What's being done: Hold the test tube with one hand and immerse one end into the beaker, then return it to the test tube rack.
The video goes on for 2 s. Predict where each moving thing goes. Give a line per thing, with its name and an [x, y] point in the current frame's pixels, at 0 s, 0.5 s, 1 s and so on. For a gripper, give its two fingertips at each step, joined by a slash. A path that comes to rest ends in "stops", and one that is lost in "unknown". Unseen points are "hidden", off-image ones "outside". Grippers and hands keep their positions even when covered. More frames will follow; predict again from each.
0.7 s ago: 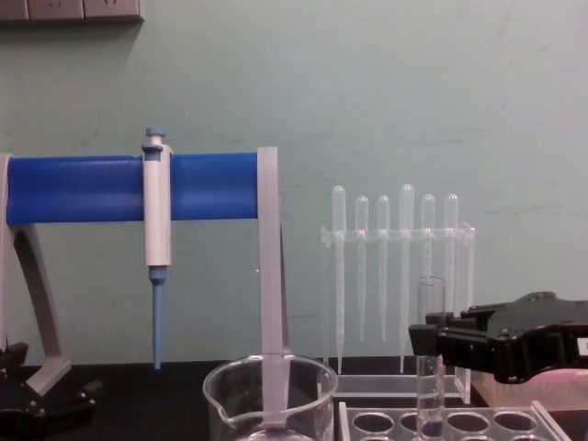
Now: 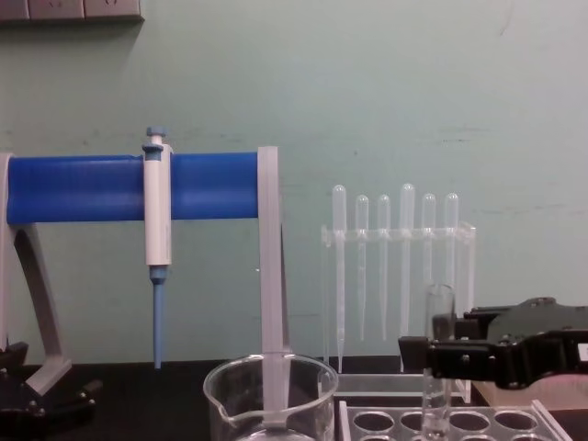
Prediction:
robot's right gripper: [415, 361]/[440, 338] [435, 236]/[487, 208] [553, 295]/outside [576, 366]/outside [575, 364]/outside

